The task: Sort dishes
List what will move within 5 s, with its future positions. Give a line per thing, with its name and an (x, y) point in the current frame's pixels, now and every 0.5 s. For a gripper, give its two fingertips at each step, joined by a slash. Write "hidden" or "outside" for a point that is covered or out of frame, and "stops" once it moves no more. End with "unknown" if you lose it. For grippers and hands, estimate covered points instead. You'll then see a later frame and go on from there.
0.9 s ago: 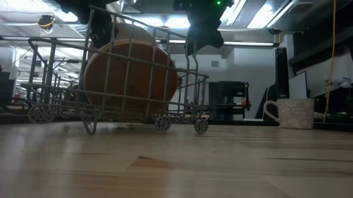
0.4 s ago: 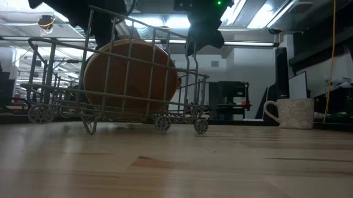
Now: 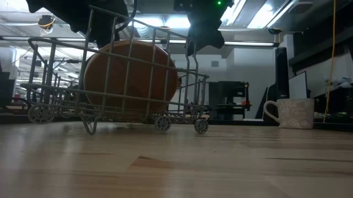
gray wire dish rack: (117, 80) (117, 80) (117, 80) (117, 80) (119, 80) (124, 79) stops
orange plate: (131, 80) (131, 80) (131, 80) (131, 80) (132, 80) (136, 80) stops
robot's left gripper: (123, 45)/(123, 45) (123, 48)/(123, 49) (119, 48)/(120, 49) (119, 49)/(120, 52) (121, 46)/(123, 52) (121, 41)/(122, 47) outside outside outside outside (45, 9)/(26, 1)
robot's right gripper: (187, 54)/(187, 48) (188, 55)/(187, 48) (187, 56)/(187, 50) (187, 57)/(187, 51) (187, 57)/(187, 51) (187, 57)/(186, 51) (195, 31)/(194, 25) (256, 9)/(256, 5) (282, 24)/(279, 24) (302, 16)/(297, 18) (310, 55)/(304, 57)

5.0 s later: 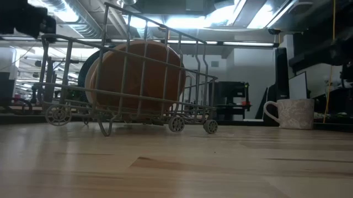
robot's left gripper: (45, 9)/(26, 1) (46, 12)/(28, 6) (47, 13)/(30, 8) stops
robot's right gripper: (310, 55)/(304, 57) (331, 48)/(318, 53) outside/(340, 11) outside (299, 69)/(287, 66) (287, 75)/(278, 71) stops

